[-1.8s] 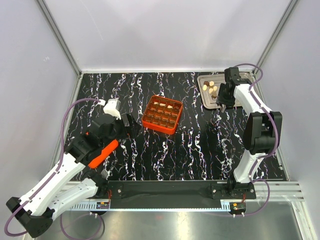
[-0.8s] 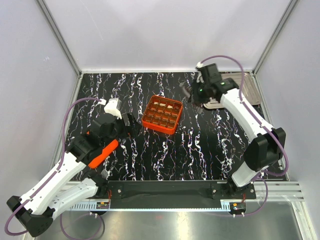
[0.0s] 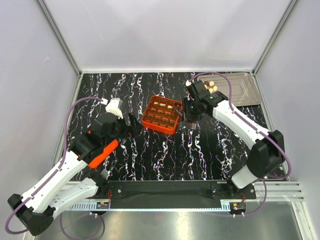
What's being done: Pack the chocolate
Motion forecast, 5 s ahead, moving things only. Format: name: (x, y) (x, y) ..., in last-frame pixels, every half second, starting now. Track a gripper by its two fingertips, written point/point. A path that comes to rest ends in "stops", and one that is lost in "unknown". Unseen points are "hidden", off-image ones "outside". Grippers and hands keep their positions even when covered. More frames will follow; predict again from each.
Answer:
metal tongs: (185, 118) (188, 107) (216, 99) (228, 101) (228, 103) (228, 105) (228, 105) (228, 103) (216, 100) (187, 99) (175, 105)
dark square chocolate: hidden hidden (227, 102) (227, 102) hidden hidden hidden hidden (211, 99) (179, 92) (167, 99)
robot's right gripper: (183, 121)/(188, 120) (184, 111)/(191, 111) (215, 95)/(222, 96) (228, 102)/(235, 104) (226, 106)/(233, 108) (226, 107)/(233, 109) (225, 107)/(231, 109) (226, 106)/(230, 107) (224, 100)/(228, 101) (179, 103)/(183, 103) (172, 111)/(177, 111)

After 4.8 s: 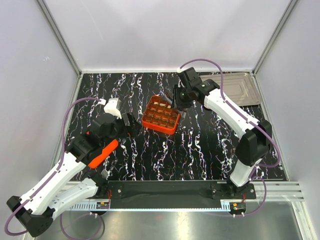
metal tongs: (175, 104) (176, 105) (178, 104) (190, 103) (213, 102) (218, 103) (217, 104) (217, 104) (217, 104) (212, 100) (189, 100)
dark square chocolate: (167, 97) (167, 102) (168, 108) (168, 112) stops
light brown chocolate: hidden hidden hidden hidden (214, 95) (214, 95) hidden hidden hidden hidden (182, 91)
robot's right gripper: (172, 108)/(177, 108) (173, 117)/(178, 117) (174, 116)/(181, 115) (193, 97)/(200, 97) (214, 103)/(221, 104) (215, 104)/(222, 105) (214, 105)/(221, 106) (215, 105)/(220, 106) (216, 105)/(220, 106) (215, 102)/(220, 103) (179, 103)/(184, 102)

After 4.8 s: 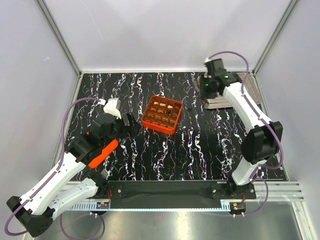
metal tongs: (202, 94) (170, 108) (170, 114) (170, 114) (170, 98) (211, 93) (210, 97) (211, 99) (212, 99) (205, 97) (184, 98)
light brown chocolate: (196, 86) (161, 99) (161, 106) (161, 111) stops
white chocolate: hidden hidden (211, 91) (211, 91) hidden hidden hidden hidden hidden hidden (175, 91)
robot's right gripper: (198, 97)/(203, 98) (168, 112)/(173, 111) (168, 118)/(174, 117) (168, 118)/(174, 117) (170, 100)/(177, 98) (211, 94)/(218, 95) (208, 100)/(215, 100) (209, 100)/(216, 101) (211, 101)/(216, 101) (213, 96)/(218, 97) (169, 107)/(174, 106)

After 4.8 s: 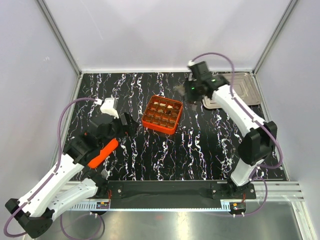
metal tongs: (186, 97) (179, 100) (172, 104) (164, 107) (183, 97) (209, 96) (216, 95) (217, 94) (219, 93) (194, 96) (170, 108)
white chocolate: (178, 89) (170, 95) (161, 102) (153, 108) (153, 108) (153, 108) (153, 108) (153, 108) (153, 108) (153, 108) hidden
white chocolate: hidden hidden hidden (215, 89) hidden hidden hidden hidden hidden (175, 89) (158, 101)
robot's right gripper: (185, 100)/(190, 100) (162, 112)/(166, 112) (162, 115)/(167, 114) (162, 110)/(169, 108) (203, 89)/(210, 90) (214, 97)/(220, 98) (215, 95)/(222, 97) (216, 95)/(221, 96) (217, 94)/(222, 95) (200, 93)/(204, 94) (163, 111)/(168, 111)

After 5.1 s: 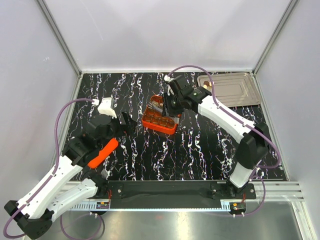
metal tongs: (165, 113) (165, 116) (165, 116) (188, 94) (207, 94) (207, 94) (207, 95) (208, 94) (208, 91) (175, 111) (172, 119)
white chocolate: (151, 106) (152, 111) (150, 114) stops
white oval chocolate: (205, 88) (205, 88) (205, 88) hidden hidden hidden hidden hidden hidden (157, 106) (160, 112)
robot's right gripper: (163, 116)/(168, 115) (164, 120)/(169, 119) (163, 119)/(169, 118) (183, 97)/(189, 96) (206, 96)/(212, 96) (205, 95)/(211, 96) (205, 96)/(211, 97) (206, 96)/(211, 96) (205, 92)/(210, 93) (170, 117)/(174, 116) (170, 122)/(175, 121)

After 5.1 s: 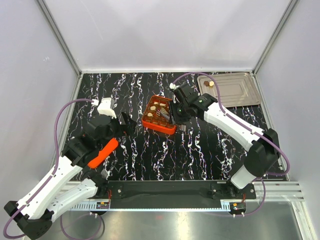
metal tongs: (173, 120) (171, 120) (182, 99) (213, 88) (214, 89) (214, 89) (213, 87) stops
robot's right gripper: (170, 123)/(175, 122) (169, 123)/(175, 122) (180, 101)/(186, 100) (213, 92)/(220, 93) (214, 91)/(220, 92) (212, 92)/(218, 93) (211, 91)/(217, 92) (211, 87)/(216, 88) (209, 86)/(215, 87) (211, 88)/(215, 89) (212, 88)/(216, 89)

